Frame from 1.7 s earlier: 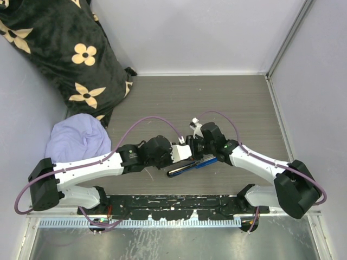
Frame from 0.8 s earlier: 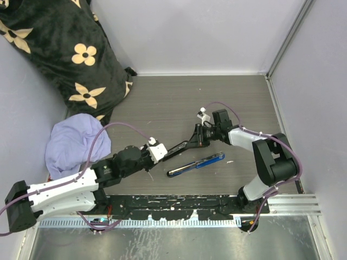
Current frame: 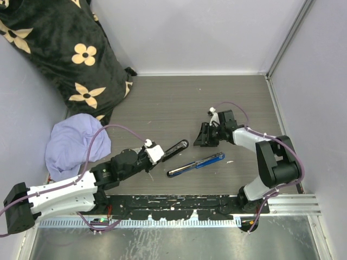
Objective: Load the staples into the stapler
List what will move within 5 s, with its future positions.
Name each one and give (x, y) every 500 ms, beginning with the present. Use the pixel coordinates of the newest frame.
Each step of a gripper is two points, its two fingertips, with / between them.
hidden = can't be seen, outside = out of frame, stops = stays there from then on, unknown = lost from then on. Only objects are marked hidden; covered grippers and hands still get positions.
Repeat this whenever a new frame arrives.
black stapler: (170, 153) (166, 155) (163, 156) (166, 156) (168, 156) (170, 156) (172, 156) (173, 157) stops
robot's right gripper: (195, 144)/(201, 145) (193, 134)/(199, 134) (170, 145)/(173, 144) (169, 148)/(173, 147) (176, 147)/(181, 146) (182, 145)/(189, 146) (185, 146)/(192, 146) (187, 147)/(196, 147) (191, 147)/(197, 147) stops

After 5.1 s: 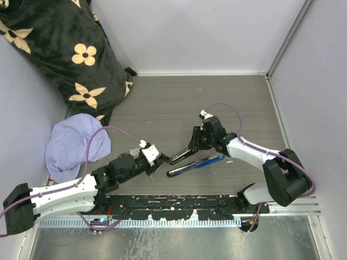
black stapler: (176, 158) (178, 158) (181, 157) (182, 157) (182, 158) (181, 157) (180, 157) (179, 157) (193, 148) stops
robot's left gripper: (161, 154)/(164, 158) (170, 151)/(172, 155) (170, 152)/(172, 157) (172, 152)/(174, 157) (172, 152)/(175, 157) (174, 151)/(176, 156) (172, 150)/(175, 155) (168, 152)/(171, 156) (183, 144)/(185, 149) (176, 149)/(178, 153) (164, 153)/(172, 166)
robot's right gripper: (191, 146)/(197, 146) (192, 147)/(201, 146) (194, 145)/(204, 145) (195, 147)/(201, 146) (198, 150)/(206, 150) (196, 150)/(204, 150) (194, 149)/(201, 150) (194, 148)/(202, 149) (207, 140)/(214, 141) (210, 138)/(218, 139) (210, 136)/(218, 138)

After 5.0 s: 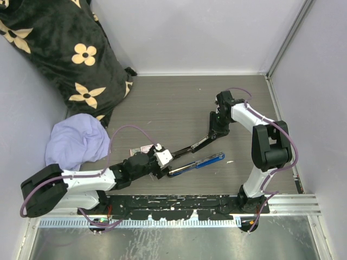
robot's left gripper: (164, 153)/(171, 166) (161, 153)/(169, 167) (171, 144)/(179, 153) (167, 149)/(175, 157) (166, 154)/(173, 161) (171, 143)/(181, 154) (180, 149)/(187, 159) (174, 146)/(179, 153) (175, 135)/(182, 143) (180, 134)/(187, 141) (181, 133)/(188, 140)

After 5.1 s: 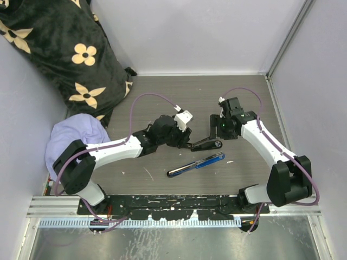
black stapler: (194, 146) (193, 146) (193, 147) (192, 147) (191, 148) (190, 148) (189, 148) (189, 148) (188, 149) stops
robot's left gripper: (182, 132)/(189, 139) (183, 129)/(191, 137) (169, 128)/(182, 138) (156, 125)/(170, 134) (150, 136)/(164, 142) (143, 144)/(157, 147) (129, 140)/(144, 139) (119, 141)/(134, 139) stops
robot's right gripper: (211, 138)/(224, 138) (213, 143)/(226, 143) (211, 144)/(226, 144) (212, 134)/(225, 134) (209, 135)/(221, 136) (187, 150)/(198, 145) (165, 148)/(173, 137) (161, 151)/(167, 140) (159, 153)/(164, 142) (159, 156)/(164, 144) (160, 159)/(165, 146)

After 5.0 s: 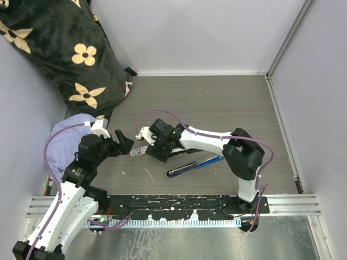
black stapler: (186, 150) (187, 151) (189, 154) (183, 152) (177, 148) (171, 146) (168, 146) (168, 149) (166, 147) (160, 136) (155, 124)
blue stapler: (196, 165) (197, 166) (199, 171) (199, 174) stops
robot's left gripper: (117, 142)/(132, 141) (117, 142)/(132, 141) (120, 141)/(135, 140) (134, 141)/(145, 144) (150, 145)/(160, 152) (161, 138)/(170, 147) (166, 132)/(171, 140) (170, 135)/(171, 138) (168, 134)/(168, 137) (159, 129)/(161, 131) (155, 119)/(157, 120)
robot's right gripper: (160, 159)/(165, 147) (163, 157)/(166, 149) (160, 146)/(162, 141) (163, 124)/(167, 121) (166, 124)/(170, 121) (166, 121)/(169, 118) (165, 125)/(167, 121) (165, 127)/(165, 123) (167, 128)/(172, 116) (175, 130)/(182, 122) (149, 176)/(154, 167)

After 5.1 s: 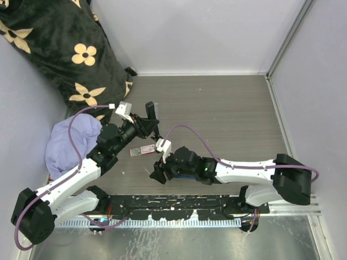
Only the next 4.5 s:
black stapler: (154, 122) (160, 130) (166, 138) (170, 145) (175, 151) (178, 155) (179, 153) (179, 152) (176, 152) (171, 152)
robot's left gripper: (154, 119)/(157, 120) (155, 125)/(158, 126) (166, 136)/(168, 138) (171, 149)/(173, 151) (173, 154)/(175, 157) (172, 150)/(180, 163) (177, 140)/(187, 152) (181, 142)/(190, 150) (186, 146)/(189, 149) (173, 137)/(176, 140)
robot's right gripper: (150, 175)/(156, 165) (170, 149)/(180, 141) (172, 149)/(182, 141) (177, 154)/(187, 148) (188, 143)/(201, 139) (199, 142)/(214, 139) (202, 139)/(217, 137) (202, 140)/(216, 139) (200, 142)/(214, 141) (188, 145)/(197, 141)

